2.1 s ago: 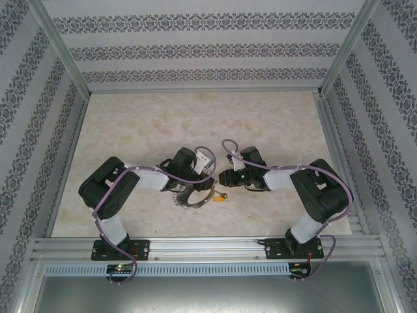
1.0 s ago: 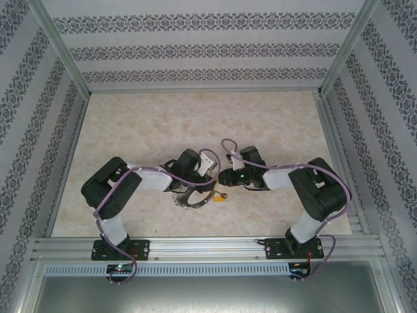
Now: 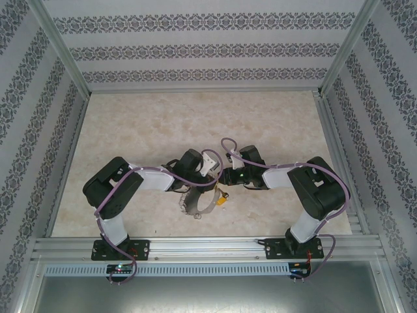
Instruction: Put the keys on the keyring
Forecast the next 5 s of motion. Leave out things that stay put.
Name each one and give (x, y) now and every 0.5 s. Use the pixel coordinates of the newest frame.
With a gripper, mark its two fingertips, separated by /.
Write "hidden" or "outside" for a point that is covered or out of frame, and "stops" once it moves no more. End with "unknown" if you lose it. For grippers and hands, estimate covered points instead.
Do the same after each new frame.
large metal keyring with small rings: (199, 198) (202, 200) (205, 201) (207, 203) (206, 201) (203, 198) stops
robot's left gripper: (214, 182)/(215, 184) (214, 184)/(217, 186) (215, 184)/(217, 185) (217, 185)/(217, 185) (213, 181)/(213, 181) (212, 178)/(212, 178) stops
robot's right gripper: (217, 178)/(219, 178) (217, 178)/(219, 178) (217, 178)/(219, 178) (217, 176)/(223, 176) (230, 172)/(237, 173) (234, 194)/(240, 195) (233, 196)/(238, 196) (232, 196)/(238, 196) (226, 196)/(231, 195) stops

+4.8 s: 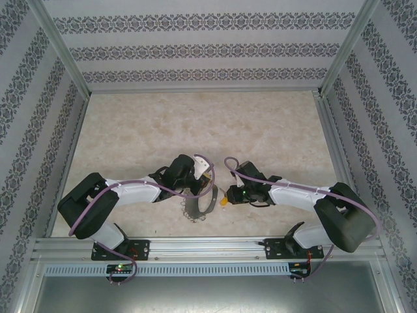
key with yellow tag: (224, 198) (227, 194) (230, 186) (226, 182) (220, 177) (217, 177) (218, 177) (219, 177) stops
robot's right gripper: (229, 197)/(231, 197) (229, 194)/(229, 194) (235, 181)/(235, 181) (227, 178)/(227, 178) (220, 174)/(220, 174) (216, 172)/(216, 172) (217, 172)/(217, 172) (222, 174)/(222, 174) stops

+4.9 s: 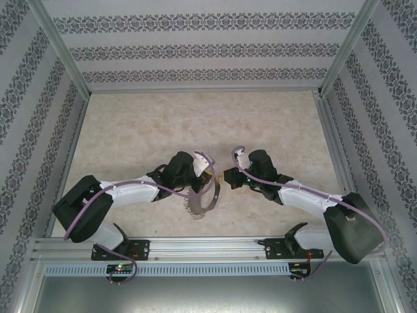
large metal keyring with small rings: (203, 195) (205, 196) (210, 197) (212, 197) stops
key with yellow tag: (221, 177) (222, 177) (223, 177) (223, 179) (223, 181) (223, 182) (224, 182) (225, 183) (226, 186) (229, 187) (230, 187)
robot's left gripper: (211, 175)/(211, 175) (211, 175)/(211, 175) (211, 175)/(211, 175) (212, 176)/(212, 176) (210, 175)/(213, 178) (213, 177)/(216, 181) (218, 180)/(221, 184) stops
robot's right gripper: (223, 173)/(223, 173) (224, 176)/(224, 176) (225, 174)/(225, 174) (225, 177)/(225, 177) (225, 178)/(226, 178) (226, 179)/(226, 179) (226, 180)/(226, 180) (226, 180)/(226, 180) (227, 180)/(227, 180) (232, 180)/(233, 180) (232, 180)/(232, 180)

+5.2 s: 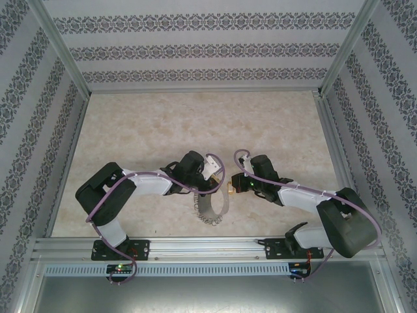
key with yellow tag: (230, 187) (231, 187) (232, 187) (232, 186) (232, 184) (233, 183) (233, 183) stops
robot's left gripper: (218, 184)/(220, 186) (218, 187)/(219, 188) (221, 183)/(222, 184) (221, 181)/(221, 181) (219, 178)/(219, 178) (221, 177)/(224, 180) (222, 178)/(224, 181) (224, 179)/(224, 179) (220, 177)/(220, 177) (220, 170)/(226, 177) (222, 173)/(226, 177)

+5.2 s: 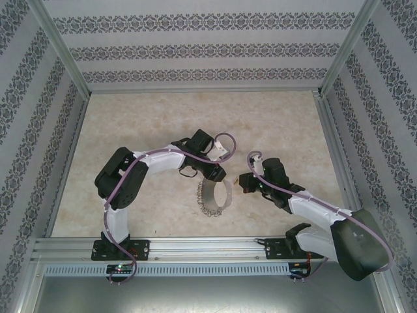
key with yellow tag: (237, 181) (237, 181) (237, 181) (237, 181) (237, 181) (237, 181) (234, 181) (230, 179) (224, 177) (222, 175) (222, 174)
robot's left gripper: (220, 173)/(224, 177) (219, 172)/(223, 175) (219, 173)/(223, 176) (220, 172)/(223, 174) (221, 173)/(223, 176) (221, 172)/(221, 173) (213, 174)/(213, 174) stops
robot's right gripper: (239, 178)/(239, 178) (239, 178)/(239, 178) (239, 178)/(239, 178) (239, 178)/(239, 178) (240, 177)/(240, 177) (240, 177)/(240, 177) (238, 176)/(238, 176) (230, 176)/(230, 176) (222, 176)/(222, 176) stops

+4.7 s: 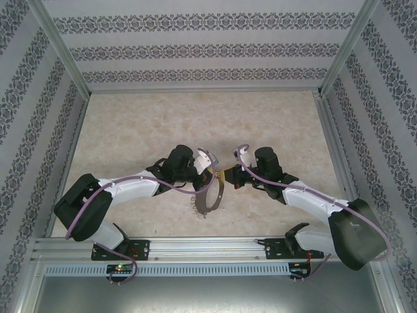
large metal keyring with small rings: (208, 192) (208, 192) (208, 192) (208, 192) (208, 191) (208, 191) (208, 191) (208, 192) (202, 193) (198, 193) (197, 192)
key with yellow tag: (222, 175) (222, 174) (222, 173) (221, 173) (222, 175) (223, 177) (220, 180) (216, 184) (216, 182) (215, 186) (214, 188)
robot's left gripper: (216, 175)/(216, 175) (216, 175)/(216, 175) (217, 175)/(217, 175) (217, 175)/(217, 175) (217, 175)/(217, 175) (217, 174)/(217, 174) (217, 174)/(217, 174) (217, 174)/(217, 174) (207, 176)/(207, 176) (199, 172)/(199, 172) (198, 170)/(198, 170)
robot's right gripper: (222, 173)/(222, 173) (221, 172)/(222, 172) (221, 170)/(221, 170) (221, 171)/(221, 171) (223, 171)/(224, 171) (228, 175)/(228, 175) (230, 172)/(230, 172) (230, 173)/(232, 172) (229, 172)/(235, 173) (218, 179)/(225, 178) (214, 182)/(219, 180)

